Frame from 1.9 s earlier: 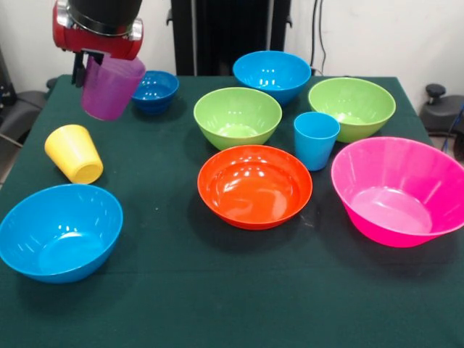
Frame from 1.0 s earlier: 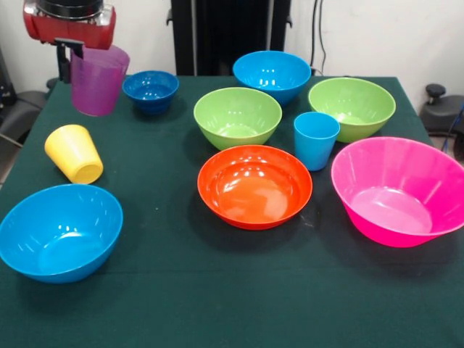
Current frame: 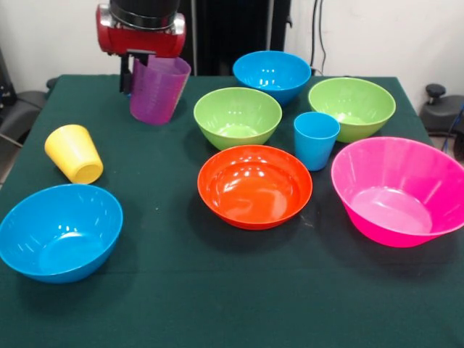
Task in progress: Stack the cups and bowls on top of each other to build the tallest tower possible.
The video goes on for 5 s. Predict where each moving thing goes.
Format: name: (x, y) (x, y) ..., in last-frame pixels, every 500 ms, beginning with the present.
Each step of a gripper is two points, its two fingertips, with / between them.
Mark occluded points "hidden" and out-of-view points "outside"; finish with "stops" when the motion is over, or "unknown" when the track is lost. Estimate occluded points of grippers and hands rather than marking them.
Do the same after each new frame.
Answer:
purple cup: (158, 89) (172, 88) (184, 85) (186, 85) (185, 88) (180, 91) stops
gripper: (135, 95)/(135, 95) (150, 94)/(150, 94) (161, 91)/(161, 91) (164, 90)/(164, 90) (162, 93)/(162, 93) (158, 95)/(158, 95) (154, 94)/(154, 94) stops

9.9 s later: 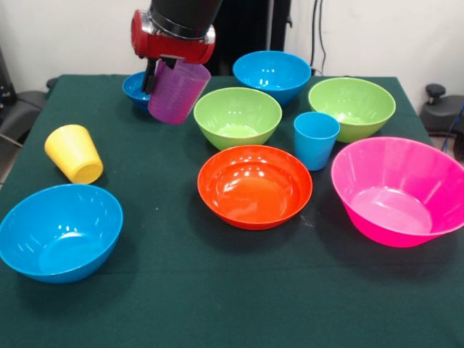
purple cup: (178, 91) (178, 91) (178, 91) (178, 91) (178, 92) (178, 96) (181, 104) (181, 109) (176, 107) stops
gripper: (156, 95)/(156, 95) (156, 95)/(156, 95) (156, 95)/(156, 95) (156, 95)/(156, 95) (156, 95)/(156, 95) (156, 96)/(156, 96) (159, 109)/(159, 109) (161, 114)/(161, 114) (155, 111)/(155, 111) stops

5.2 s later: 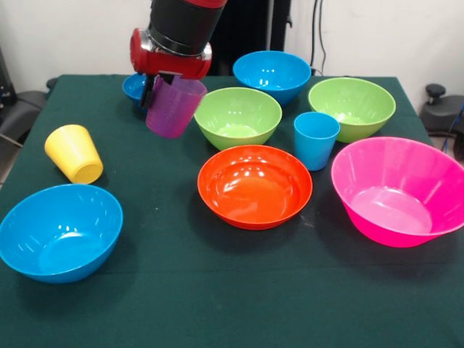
purple cup: (175, 107) (182, 113) (155, 153) (146, 150) (139, 139) (138, 136) (141, 142) (145, 151) (147, 155) (146, 153) (145, 149)
gripper: (154, 110)/(154, 110) (166, 111)/(140, 109) (166, 111)/(140, 109) (166, 111)/(140, 108) (166, 111)/(140, 108) (166, 111)/(140, 108) (166, 111)/(140, 109) (161, 112)/(134, 109) (158, 117)/(131, 115) (172, 118)/(145, 116) (177, 117)/(150, 116)

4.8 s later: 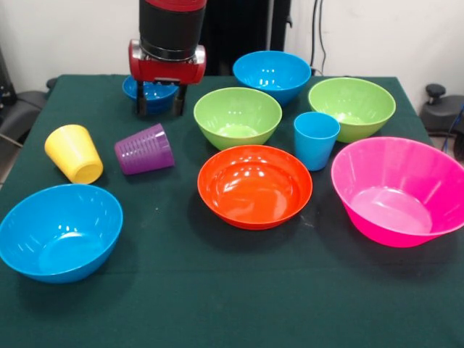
gripper: (176, 117)/(150, 116) (178, 119)/(152, 118) (184, 121)/(159, 121) (184, 102)/(160, 101) (169, 96)/(145, 95) (163, 94)/(140, 94) (169, 95)/(146, 95) (190, 93)/(169, 94) (211, 89)/(191, 89) (211, 95)/(192, 94) (209, 103)/(190, 103)

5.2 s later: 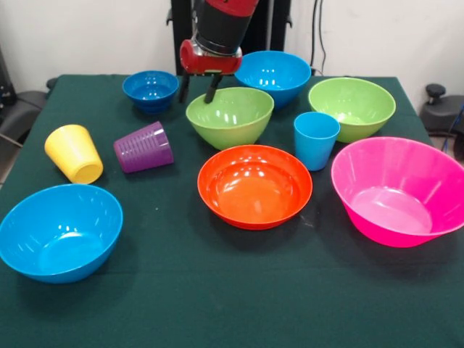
green bowl: (231, 118) (223, 110) (220, 107) (221, 107) (228, 110) (232, 114) stops
gripper: (207, 103)/(189, 104) (204, 105)/(186, 105) (201, 105)/(183, 106) (201, 105)/(183, 106) (200, 104)/(180, 104) (199, 105)/(179, 104) (203, 108)/(181, 107) (208, 114)/(186, 113) (209, 115)/(186, 115) (212, 111)/(189, 112) (225, 112)/(201, 113)

